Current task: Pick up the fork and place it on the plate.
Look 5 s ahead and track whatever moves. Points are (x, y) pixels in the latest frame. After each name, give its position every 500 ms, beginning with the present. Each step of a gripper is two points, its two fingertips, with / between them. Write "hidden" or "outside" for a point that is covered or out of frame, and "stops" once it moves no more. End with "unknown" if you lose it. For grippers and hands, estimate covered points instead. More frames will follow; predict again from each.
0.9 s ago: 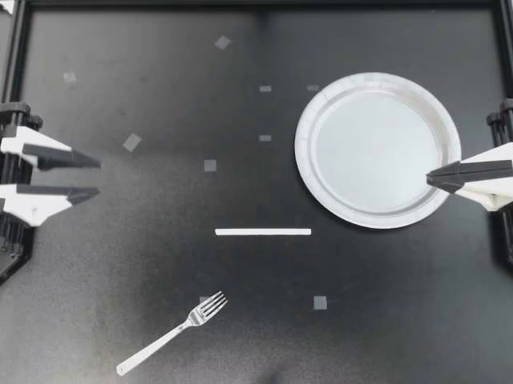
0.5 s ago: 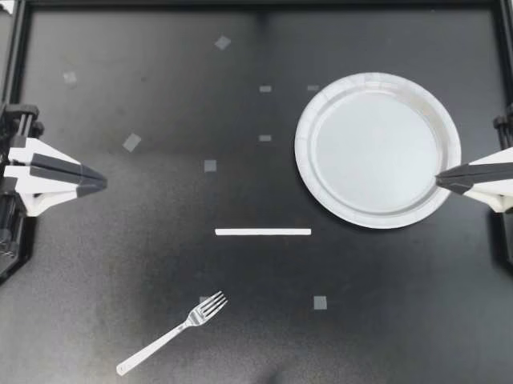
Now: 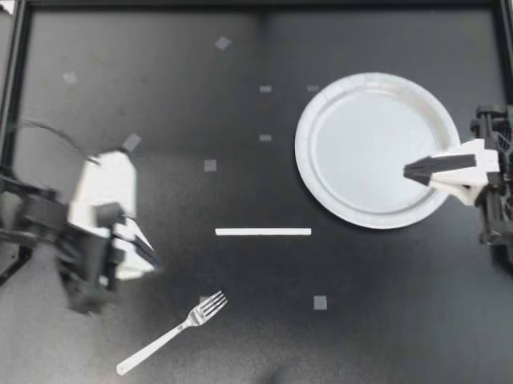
silver fork: (173, 332) (173, 332) (173, 332) (173, 332) (173, 332) (199, 304) (243, 256) (287, 209) (300, 212) stops
robot's left gripper: (153, 263)/(153, 263) (144, 330)/(144, 330) (166, 351)/(167, 357) (161, 329)/(171, 366) (169, 310)/(179, 346) (179, 321)/(184, 338) (202, 312)/(203, 315) (294, 195)/(294, 199) (301, 205)/(301, 209) stops
robot's right gripper: (417, 168)/(417, 168) (408, 174)/(408, 173) (412, 174)/(412, 173) (417, 174)/(417, 173) (417, 180)/(417, 179) (417, 181)/(417, 180) (418, 184)/(418, 183) (379, 224)/(373, 170) (308, 231)/(305, 178) (280, 248)/(275, 195) (276, 226)/(276, 219)

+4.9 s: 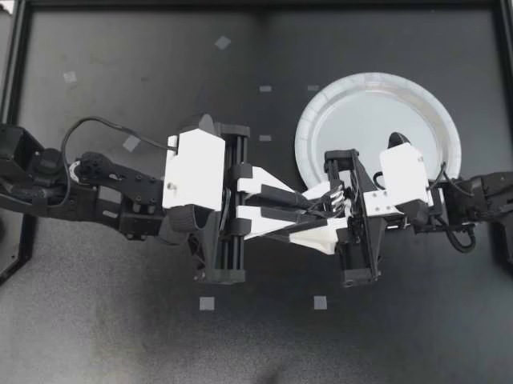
silver fork: (303, 214) (303, 216) (332, 212) (369, 207) (412, 203) (437, 215) (429, 221) (426, 224) (431, 242) (433, 248) (434, 248)
robot's left gripper: (302, 209)/(302, 212) (306, 209)/(306, 227) (274, 149)/(280, 213) (166, 184)/(154, 251) (158, 209)/(145, 267) (165, 233)/(148, 288) (164, 233)/(147, 288) (161, 233)/(145, 288) (159, 234)/(143, 288) (157, 232)/(140, 287) (163, 225)/(144, 284)
robot's right gripper: (276, 230)/(275, 216) (276, 233)/(275, 226) (283, 225)/(283, 217) (346, 201)/(347, 195) (435, 233)/(438, 230) (459, 246)/(464, 244) (441, 253)/(446, 252) (443, 257)/(448, 255) (428, 261)/(457, 252) (424, 257)/(453, 246) (406, 200)/(399, 172)

